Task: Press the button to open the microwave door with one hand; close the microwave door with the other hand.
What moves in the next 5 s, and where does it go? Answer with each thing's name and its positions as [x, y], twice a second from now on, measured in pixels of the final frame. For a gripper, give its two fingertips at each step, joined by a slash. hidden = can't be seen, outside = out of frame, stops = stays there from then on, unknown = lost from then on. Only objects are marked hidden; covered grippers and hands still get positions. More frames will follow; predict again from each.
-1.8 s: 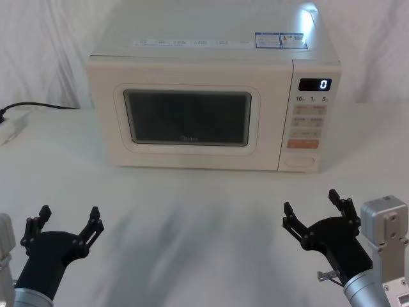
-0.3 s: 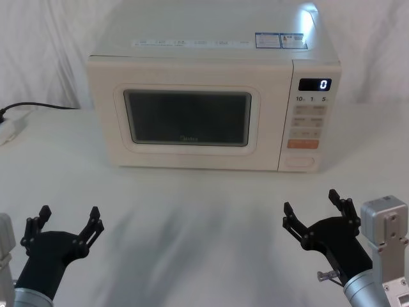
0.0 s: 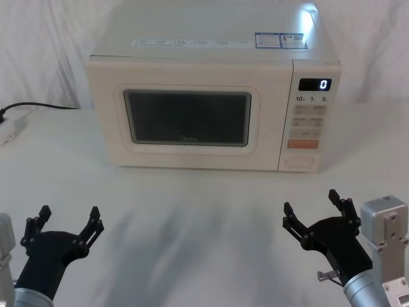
right gripper: [287, 204]/[332, 191] [287, 204]/[332, 191] [295, 201]/[324, 193] [304, 199]/[316, 196] [307, 196]/[314, 194] [307, 191]/[312, 190] [305, 180]/[310, 179] [303, 172]/[308, 171] [302, 167]/[307, 166] [299, 163]/[303, 163] [297, 161]/[301, 161]

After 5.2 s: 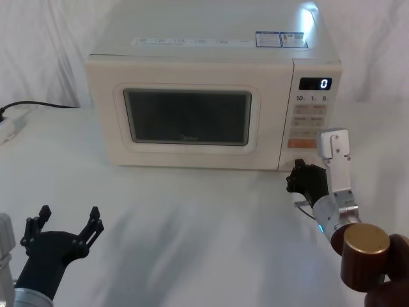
microwave door with window: [191, 114] [191, 114] [191, 114] [191, 114] [192, 114] [185, 133] [148, 161] [129, 173] stops
right gripper: [297, 161]/[302, 160] [297, 158]/[301, 157] [297, 157]/[301, 157] [297, 157]/[302, 157] [298, 156]/[302, 156] [297, 153]/[302, 153] [298, 153]/[303, 153] [298, 155]/[302, 155] [302, 168]/[307, 168] [318, 170]/[334, 168] [332, 174]/[361, 171]

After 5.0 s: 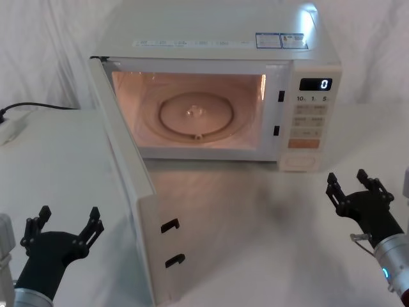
left gripper: [47, 207]/[95, 208] [47, 207]/[95, 208] [47, 207]/[95, 207] [47, 206]/[95, 207] [47, 206]/[95, 207] [47, 206]/[95, 207] [47, 205]/[95, 206] [48, 204]/[94, 205] [55, 206]/[87, 206] [65, 209]/[75, 209] [66, 209]/[72, 209]
right gripper: [332, 174]/[361, 171] [335, 177]/[377, 173] stops

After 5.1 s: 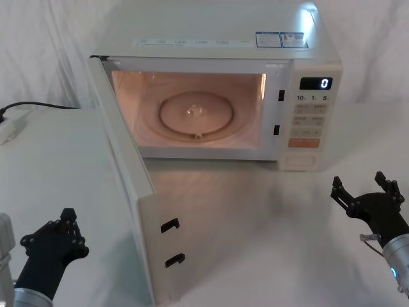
microwave door with window: [129, 175] [129, 175] [129, 175] [129, 175] [135, 172] [149, 163] [166, 152] [180, 141] [189, 130] [192, 122] [192, 118]
left gripper: [66, 209]/[72, 209] [59, 192]/[65, 193] [65, 165]/[71, 166] [85, 154]/[91, 156] [110, 148]/[116, 150] [135, 136]/[142, 138] [160, 121]/[167, 123] [176, 104]/[182, 104] [180, 95]/[186, 96] [184, 86]/[189, 87] [185, 80]/[191, 81]

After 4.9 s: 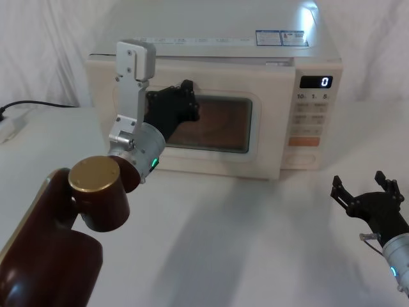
left gripper: [185, 81]/[191, 81] [183, 79]/[189, 79] [183, 78]/[189, 79] [183, 78]/[189, 79] [184, 77]/[189, 77] [182, 83]/[188, 84] [153, 102]/[167, 105] [127, 112]/[159, 123] [105, 140]/[147, 150] [94, 169]/[137, 175] [84, 187]/[127, 193]

